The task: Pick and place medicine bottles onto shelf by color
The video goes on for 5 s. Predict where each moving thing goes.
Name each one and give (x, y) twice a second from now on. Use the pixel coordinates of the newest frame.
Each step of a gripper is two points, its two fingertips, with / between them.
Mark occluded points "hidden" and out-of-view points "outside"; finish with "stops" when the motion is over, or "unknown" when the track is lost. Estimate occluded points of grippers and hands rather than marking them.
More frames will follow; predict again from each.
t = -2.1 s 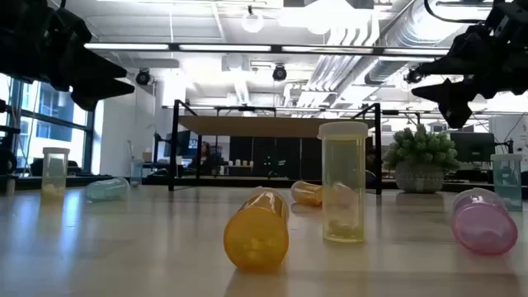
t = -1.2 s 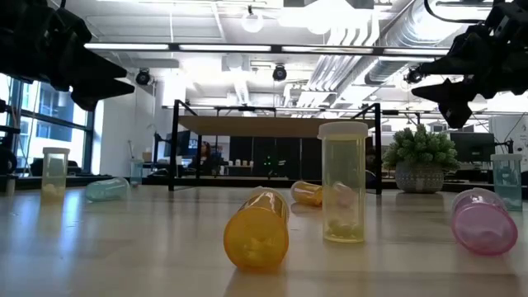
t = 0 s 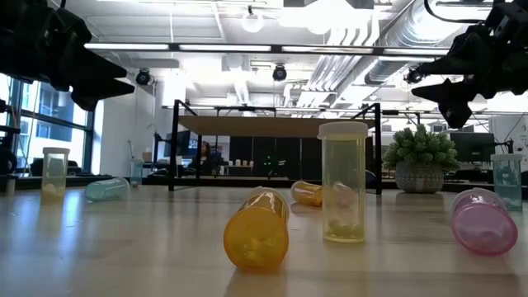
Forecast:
small yellow pill bottle: (54, 175) (54, 175) (54, 175) (54, 175) (54, 175) (54, 175) (54, 175) (54, 175) (54, 175) (54, 175) (107, 132)
robot's left gripper: (134, 90)/(127, 77) (134, 90)/(127, 77) (133, 91)/(128, 72) (124, 51)/(105, 23) (111, 40)/(94, 10) (72, 103)/(53, 87) (65, 131)/(44, 124) (65, 150)/(46, 147) (67, 156)/(51, 155) (63, 156)/(53, 155) (82, 115)/(73, 109)

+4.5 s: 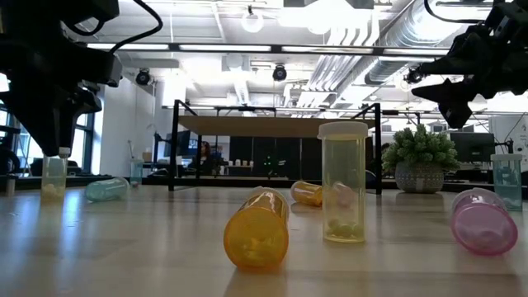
small yellow pill bottle: (54, 175) (107, 132) (161, 89) (203, 61) (207, 89) (211, 106) (211, 110) stops
robot's left gripper: (63, 156)/(53, 155) (82, 115)/(73, 109) (165, 54)/(169, 46) (203, 50)/(208, 47) (206, 87)/(212, 84) (207, 104)/(213, 102) (207, 104)/(214, 102) (205, 104)/(215, 102) (210, 97)/(219, 94) (212, 65)/(219, 61) (209, 42)/(213, 34)

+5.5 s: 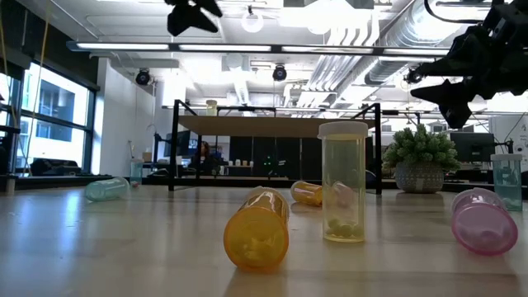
robot's left gripper: (217, 30)/(220, 16) (237, 19)/outside (210, 21)/(220, 3) (213, 17)/outside (227, 0)/outside (226, 0)/outside (226, 1)/outside (226, 1)/outside (226, 1)/outside (227, 5)/outside (227, 5)/outside
robot's right gripper: (418, 75)/(411, 94) (415, 67)/(409, 88) (417, 58)/(410, 81) (432, 26)/(425, 51) (455, 45)/(458, 67) (504, 67)/(509, 86) (521, 58)/(526, 77) (509, 53)/(509, 67) (514, 68)/(514, 80) outside (513, 108)/outside

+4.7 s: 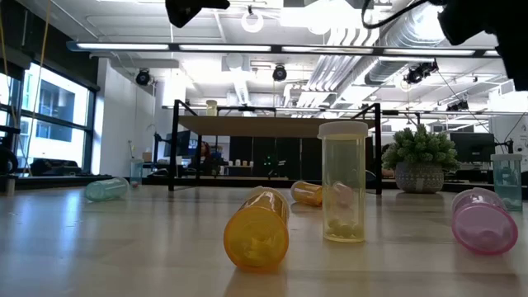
teal pill bottle: (507, 182) (507, 182) (498, 181) (484, 189) (477, 197) stops
small pink pill bottle: (345, 196) (345, 196) (345, 196) (345, 196) (345, 196) (345, 196) (345, 196) (350, 196) (358, 196) (366, 189) (317, 136)
robot's left gripper: (227, 5)/outside (226, 6)/outside (222, 12)/outside (215, 20)/(213, 0) (216, 24)/(214, 5) (207, 47)/(209, 29) (202, 58)/(204, 43) (202, 58)/(203, 44) (199, 60)/(200, 46) (191, 64)/(191, 50) (171, 60)/(165, 39)
robot's right gripper: (518, 79)/(526, 91) (510, 122)/outside (499, 150)/(523, 146) (495, 172)/(519, 166) (494, 174)/(507, 169) (359, 149)/(377, 161) (335, 156)/(357, 168) (340, 192)/(364, 202) (345, 199)/(368, 207) (358, 203)/(370, 207) (311, 134)/(319, 143)

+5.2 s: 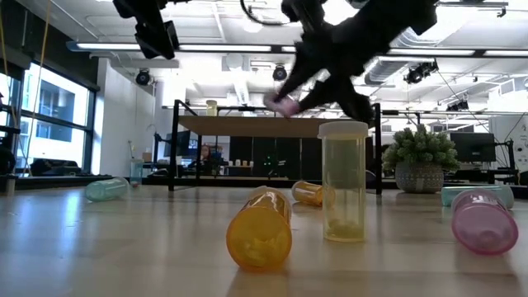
small pink pill bottle: (282, 104) (253, 50) (243, 12) hidden hidden hidden hidden hidden hidden (242, 10) (262, 38)
robot's left gripper: (170, 57)/(160, 33) (192, 32)/(183, 9) (219, 11)/outside outside outside outside outside outside outside (245, 9)/(248, 4) (268, 39)/(273, 36)
robot's right gripper: (275, 100)/(281, 110) (242, 46)/(246, 57) (240, 1)/(242, 11) outside outside outside outside outside outside (271, 15)/(277, 24) outside/(279, 2)

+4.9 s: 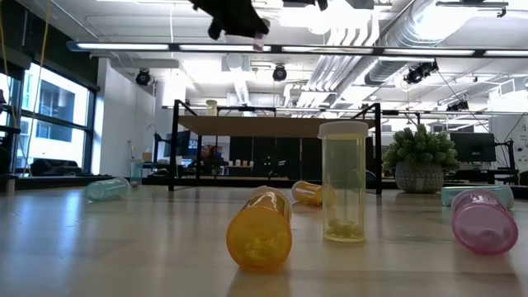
small pink pill bottle: (260, 35) (269, 47) (275, 48) (275, 47) (275, 48) (277, 51) (296, 47) (313, 57) (322, 78) (331, 100) (336, 111)
robot's left gripper: (263, 36)/(267, 32) (275, 50)/(280, 47) (275, 47)/(280, 44) (277, 43)/(282, 41) (276, 44)/(282, 42) (273, 50)/(281, 47) (260, 36)/(271, 32) (252, 29)/(263, 25) stops
robot's right gripper: outside (274, 21)/(277, 31) (272, 31)/(276, 41) (273, 34)/(276, 41) (271, 36)/(274, 42) (272, 38)/(274, 44) (290, 36)/(293, 41) (321, 44)/(324, 48) (322, 95)/(325, 98) (328, 104)/(332, 107) (330, 106)/(334, 108)

